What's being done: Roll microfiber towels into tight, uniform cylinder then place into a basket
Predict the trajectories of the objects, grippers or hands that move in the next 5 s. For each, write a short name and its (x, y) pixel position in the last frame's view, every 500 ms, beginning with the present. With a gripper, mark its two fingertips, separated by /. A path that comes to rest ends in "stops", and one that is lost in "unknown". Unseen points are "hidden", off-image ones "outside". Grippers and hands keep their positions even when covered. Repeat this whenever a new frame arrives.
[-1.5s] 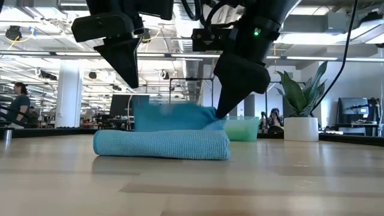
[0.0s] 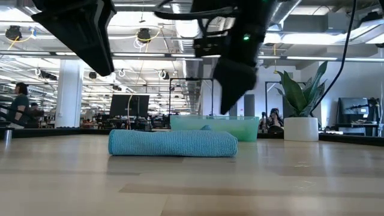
robot's left gripper: (108, 72)/(104, 75) (151, 90)/(151, 95) (157, 129)/(159, 134) (152, 134)/(153, 139) (153, 132)/(154, 137) (172, 113)/(174, 116) (153, 127)/(155, 132) (131, 146)/(131, 150) (160, 97)/(162, 101) (152, 135)/(153, 139) (141, 152)/(140, 157)
robot's right gripper: (219, 114)/(221, 107) (265, 98)/(264, 97) (226, 105)/(224, 106) (197, 123)/(197, 122) (212, 150)/(211, 149) stops

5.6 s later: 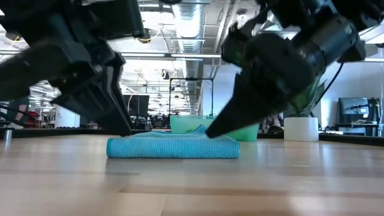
robot's left gripper: (130, 130)/(128, 136) (108, 65)/(104, 68) (114, 74)/(110, 78) (120, 81)/(114, 87) (132, 74)/(126, 79) (133, 73)/(128, 78) (130, 75)/(122, 80) (146, 63)/(138, 65) (129, 113)/(117, 124) (97, 64)/(82, 67) (98, 79)/(91, 80)
robot's right gripper: (207, 136)/(208, 137) (253, 39)/(250, 44) (266, 95)/(260, 93) (235, 109)/(230, 106) (225, 147)/(217, 133) (235, 117)/(219, 103) (268, 102)/(253, 90) (308, 106)/(293, 90) (304, 85)/(291, 70) (307, 97)/(296, 81) (296, 75)/(288, 61)

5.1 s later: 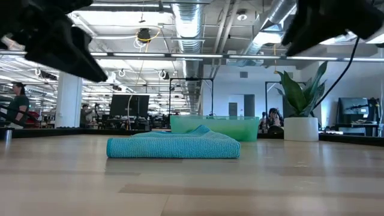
robot's left gripper: (105, 80)/(99, 81) (156, 27)/(151, 20) (137, 32)/(121, 17) (147, 80)/(135, 79) (144, 109)/(133, 115) (141, 130)/(129, 141) (133, 147)/(122, 156) (141, 137)/(131, 147) (138, 133)/(126, 143) (135, 147)/(125, 156) (132, 153)/(128, 156)
robot's right gripper: (289, 60)/(284, 48) (283, 35)/(281, 31) (293, 32)/(283, 39) (297, 16)/(280, 30) (256, 62)/(244, 60) (226, 131)/(217, 115) (218, 156)/(215, 142) (219, 162)/(217, 154) (220, 162)/(219, 159) (219, 162)/(218, 159) (224, 164)/(222, 161)

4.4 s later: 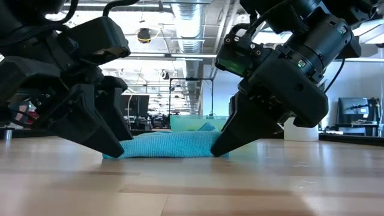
blue microfiber towel: (167, 145) (171, 145) (174, 146) (166, 149) (182, 145) (194, 141) (192, 141) (185, 141) (174, 141) (164, 141) (161, 140)
robot's left gripper: (133, 146)/(122, 155) (133, 151)/(128, 156) (122, 151)/(119, 151) (91, 150)/(89, 148) (110, 144)/(109, 142) (142, 133)/(143, 131) (142, 133)/(142, 132) (141, 134)/(141, 132) (138, 135)/(138, 133) (136, 139)/(136, 137) (124, 146)/(119, 140)
robot's right gripper: (219, 162)/(218, 159) (221, 163)/(220, 160) (239, 168)/(234, 166) (281, 152)/(269, 158) (298, 124)/(285, 131) (275, 97)/(261, 103) (240, 138)/(233, 140) (221, 142)/(219, 142) (206, 141)/(209, 142) (194, 152)/(199, 154) (193, 152)/(197, 154)

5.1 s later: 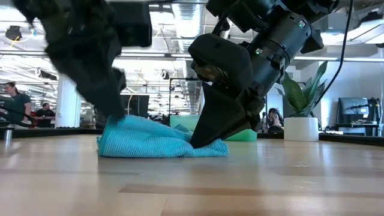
robot's left gripper: (126, 131)/(122, 123) (165, 104)/(159, 93) (149, 145)/(151, 146) (124, 157)/(125, 160) (134, 116)/(131, 118) (117, 153)/(116, 158) (114, 158)/(112, 163) (114, 159)/(111, 164) (112, 159)/(109, 166) stops
robot's right gripper: (193, 152)/(197, 154) (193, 153)/(197, 155) (194, 153)/(198, 155) (193, 153)/(197, 155) (193, 153)/(198, 155) (194, 153)/(198, 155) (194, 153)/(198, 156) (196, 135)/(202, 141) (225, 65)/(223, 72) (234, 126)/(218, 110) (214, 154)/(201, 129)

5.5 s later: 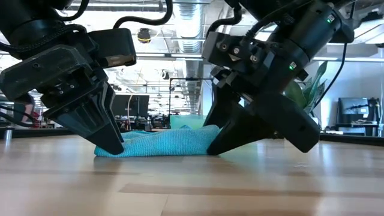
blue microfiber towel: (159, 142) (160, 139) (160, 140) (159, 143) (158, 142) (158, 141) (158, 141) (157, 141) (154, 141) (147, 138) (140, 136)
robot's left gripper: (112, 160)/(108, 166) (112, 160)/(108, 166) (112, 160)/(108, 166) (112, 160)/(108, 166) (117, 150)/(111, 157) (115, 126)/(106, 136) (124, 124)/(114, 139) (122, 138)/(115, 154) (109, 157)/(108, 158) (69, 134)/(69, 133) (78, 139)/(78, 139)
robot's right gripper: (212, 158)/(203, 140) (223, 131)/(212, 111) (220, 119)/(205, 99) (207, 155)/(198, 135) (207, 163)/(203, 152) (206, 161)/(206, 159) (204, 160)/(204, 159) (204, 161)/(204, 160) (211, 163)/(210, 163) (215, 139)/(214, 143) (197, 135)/(198, 139)

